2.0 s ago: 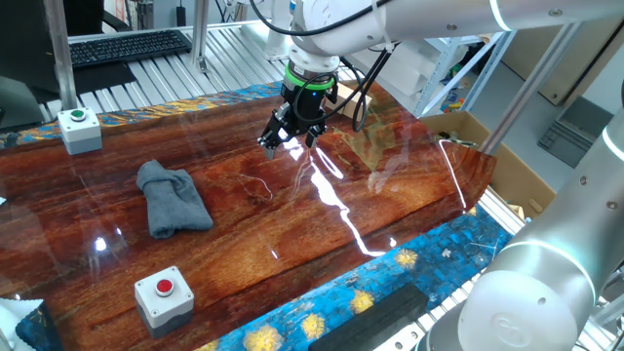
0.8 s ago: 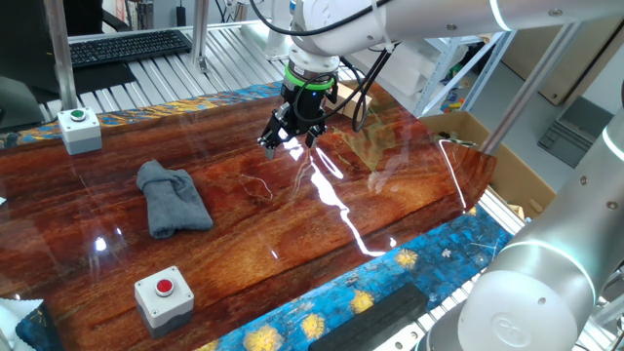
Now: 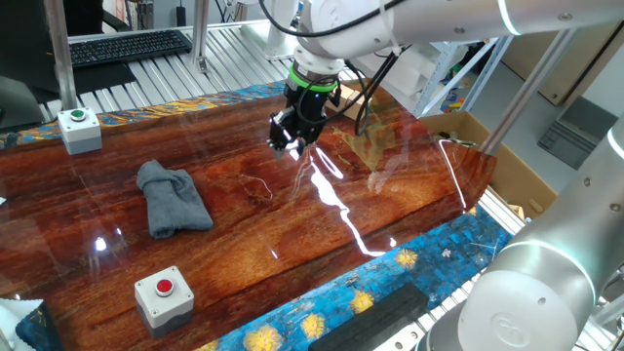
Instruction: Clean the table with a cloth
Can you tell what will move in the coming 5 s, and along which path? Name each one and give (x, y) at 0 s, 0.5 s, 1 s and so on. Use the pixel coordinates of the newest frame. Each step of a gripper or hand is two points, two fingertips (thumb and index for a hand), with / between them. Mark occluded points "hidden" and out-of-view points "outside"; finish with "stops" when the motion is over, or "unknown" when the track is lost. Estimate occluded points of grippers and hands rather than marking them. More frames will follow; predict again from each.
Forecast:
black two-finger gripper: (278, 159)/(298, 154) (282, 159)/(293, 157) (280, 161)/(291, 160) (279, 161)/(291, 161) (283, 161)/(287, 162) (284, 162)/(287, 163) (279, 163)/(282, 163) (259, 168)/(267, 168) (239, 174)/(258, 174) (223, 173)/(255, 173) (204, 167)/(255, 167)

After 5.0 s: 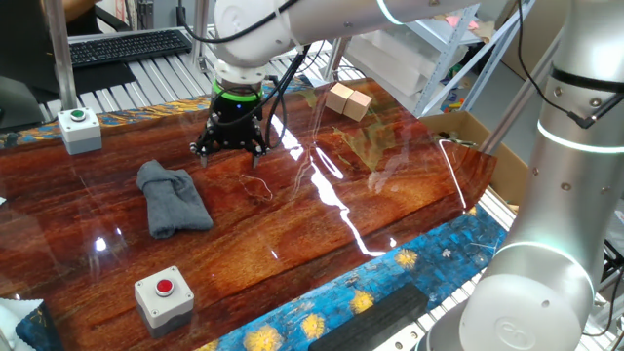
black two-finger gripper: (204, 167)/(255, 167) (209, 169)/(251, 168) (214, 171)/(246, 169) (224, 173)/(235, 172) (228, 174)/(232, 174) (227, 175)/(231, 175) (220, 178)/(224, 178) (201, 188)/(205, 188) (184, 191)/(199, 190) (163, 193)/(196, 190) (141, 195)/(193, 190)

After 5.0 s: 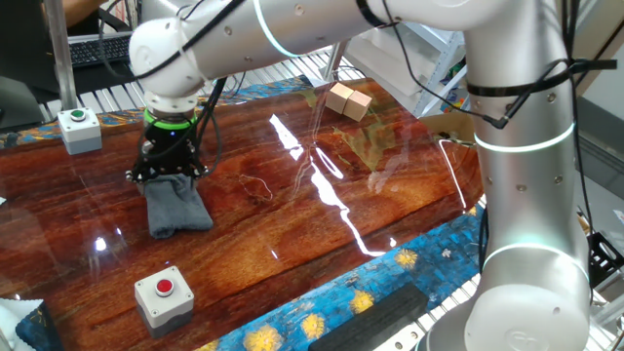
gray cloth: (174, 200) (174, 200) (174, 200) (174, 202) (172, 200) (178, 198) (195, 195) (212, 194) (224, 193) (229, 193) (231, 191)
black two-finger gripper: (141, 195)/(193, 190) (137, 199)/(191, 195) (143, 204)/(184, 201) (152, 202)/(178, 198) (157, 198)/(173, 196) (166, 195)/(178, 194) (183, 193)/(195, 191) (201, 193)/(212, 190) (212, 193)/(224, 190) (217, 193)/(229, 189) (219, 191)/(231, 187)

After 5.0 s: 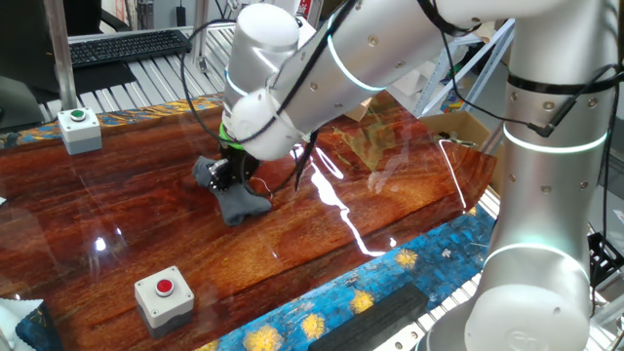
gray cloth: (231, 191) (232, 188) (234, 185) (236, 182) (239, 178) (241, 174) (243, 172) (246, 172) (245, 164) (246, 159) (248, 154)
black two-finger gripper: (219, 191)/(231, 187) (220, 189)/(232, 185) (222, 187)/(234, 182) (225, 184)/(236, 179) (228, 180)/(239, 175) (231, 176)/(242, 171) (234, 174)/(244, 169) (236, 174)/(247, 169) (237, 167)/(247, 161) (238, 162)/(249, 157) (240, 157)/(251, 151)

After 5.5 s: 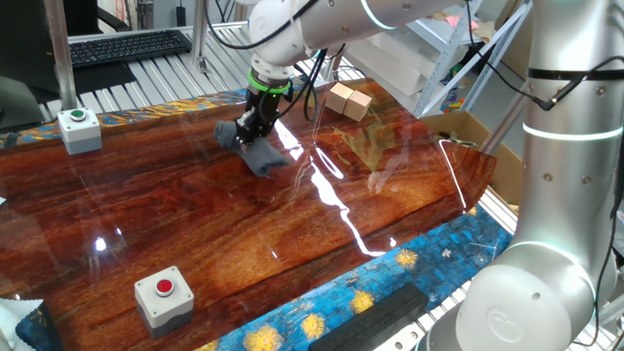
gray cloth: (251, 148) (251, 149) (256, 151) (267, 161) (268, 168) (264, 176) (251, 179) (241, 186) (238, 193) (244, 199) (263, 195)
black two-finger gripper: (242, 151)/(253, 145) (242, 152)/(253, 146) (247, 154)/(257, 148) (259, 164)/(270, 158) (260, 170)/(271, 165) (253, 178)/(264, 173) (241, 178)/(252, 175) (228, 184)/(240, 181) (225, 189)/(236, 187) (231, 196)/(243, 194) (251, 193)/(262, 190)

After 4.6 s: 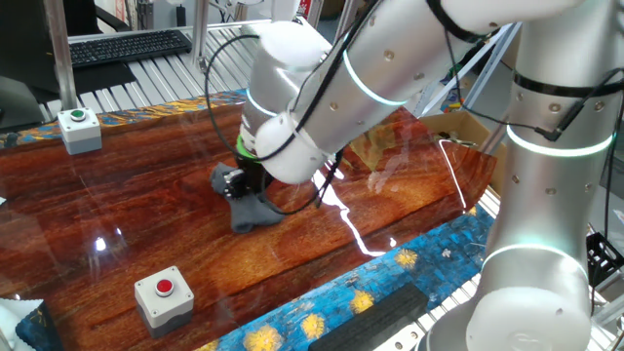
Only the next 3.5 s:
gray cloth: (246, 200) (267, 194) (271, 192) (273, 191) (275, 188) stops
black two-finger gripper: (232, 198)/(244, 195) (255, 192)/(266, 188) (261, 193)/(272, 188) (263, 192)/(274, 187) (265, 190)/(276, 184) stops
human hand: outside outside outside outside outside (80, 32)/(95, 31) (121, 27)/(137, 24) (145, 23)/(162, 20)

